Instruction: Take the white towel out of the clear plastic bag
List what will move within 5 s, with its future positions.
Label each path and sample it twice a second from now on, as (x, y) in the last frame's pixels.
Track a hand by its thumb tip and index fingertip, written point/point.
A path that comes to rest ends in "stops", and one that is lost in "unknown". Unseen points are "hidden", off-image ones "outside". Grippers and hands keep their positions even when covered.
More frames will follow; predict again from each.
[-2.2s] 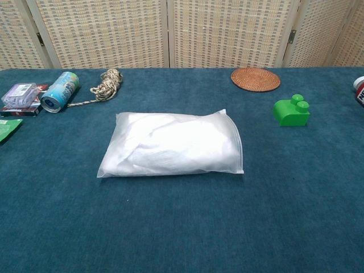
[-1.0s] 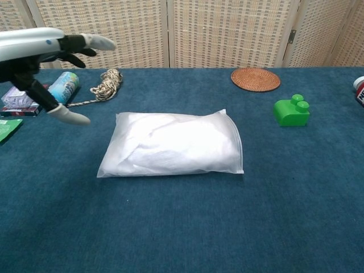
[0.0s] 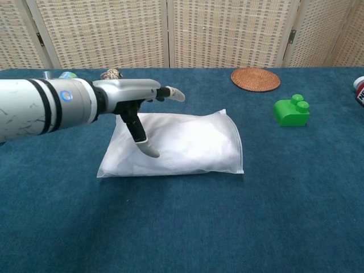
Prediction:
clear plastic bag: (173, 144) (174, 145) (173, 148) (169, 152) (179, 130) (184, 105) (182, 95) (177, 94) (173, 92) (168, 92) (159, 97)
white towel: (175, 144) (175, 145) (174, 148) (172, 151) (181, 129) (187, 104) (185, 94) (180, 92) (176, 91) (171, 90) (162, 95)
left robot hand: (159, 156)/(184, 100) (163, 163)/(185, 112) (161, 168)/(179, 123) (166, 171)/(178, 130) (176, 148)/(187, 100) (182, 126)/(191, 68) (182, 116)/(191, 54) (178, 114)/(187, 51) (176, 112)/(185, 48) (172, 111)/(180, 48) (157, 117)/(166, 52)
right robot hand: outside outside outside outside outside (318, 72)/(305, 32) (276, 72)/(260, 34) (264, 80)/(248, 38) (255, 85)/(238, 42) (244, 81)/(225, 44) (227, 71)/(210, 47)

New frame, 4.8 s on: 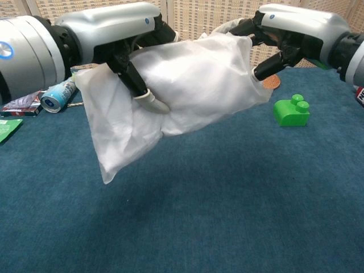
clear plastic bag: (164, 92) (150, 104) (169, 123) (177, 129) (187, 135) (202, 135) stops
white towel: (167, 90) (153, 102) (171, 121) (179, 127) (189, 134) (204, 134) stops
left robot hand: (169, 111)/(175, 48) (139, 125)/(154, 57) (115, 142)/(148, 71) (115, 156)/(150, 90) (127, 176)/(156, 131) (144, 192)/(172, 151) (161, 205)/(179, 173) (166, 207)/(179, 180) (165, 207)/(175, 183) (161, 206)/(169, 184) (159, 200)/(163, 183)
right robot hand: (238, 76)/(220, 46) (210, 65)/(195, 49) (198, 69)/(189, 61) (216, 78)/(207, 71) (235, 93)/(226, 84) (251, 95)/(242, 86) (252, 95)/(243, 85) (254, 95)/(245, 86) stops

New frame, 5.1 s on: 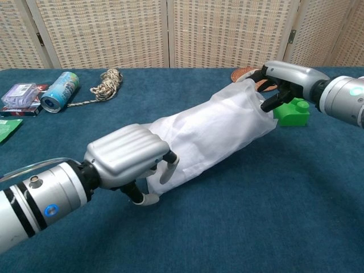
left robot hand: (159, 198)/(162, 183) (145, 198)/(150, 183) (154, 197)/(158, 183) (157, 197)/(158, 184) (160, 197)/(158, 185) (160, 197)/(157, 187) (160, 198)/(162, 184) (159, 199)/(166, 182) (160, 200)/(167, 182) (163, 199)/(167, 183) (167, 195)/(168, 182)
right robot hand: (254, 97)/(245, 88) (255, 98)/(246, 89) (255, 98)/(246, 89) (256, 99)/(247, 90) (256, 100)/(247, 91) (258, 100)/(249, 91) stops

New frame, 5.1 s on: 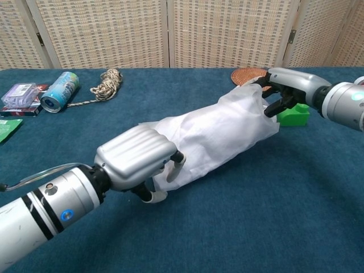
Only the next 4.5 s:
clear plastic bag: (207, 136) (208, 134) (208, 131) (200, 124) (162, 121) (112, 118) (106, 118) stops
white towel: (209, 135) (210, 133) (214, 129) (225, 116) (244, 102) (268, 98) (282, 128) (291, 146) stops
left robot hand: (167, 194)/(168, 182) (168, 188)/(167, 181) (161, 181)/(158, 177) (138, 168)/(135, 164) (96, 152)/(93, 148) (49, 142)/(48, 134) (36, 138)/(50, 96) outside outside outside
right robot hand: (259, 102)/(250, 93) (259, 103)/(250, 94) (261, 99)/(251, 90) (267, 80)/(258, 73) (281, 52)/(274, 46) (293, 31)/(286, 26) (292, 47)/(286, 15) (337, 57)/(328, 11) outside outside

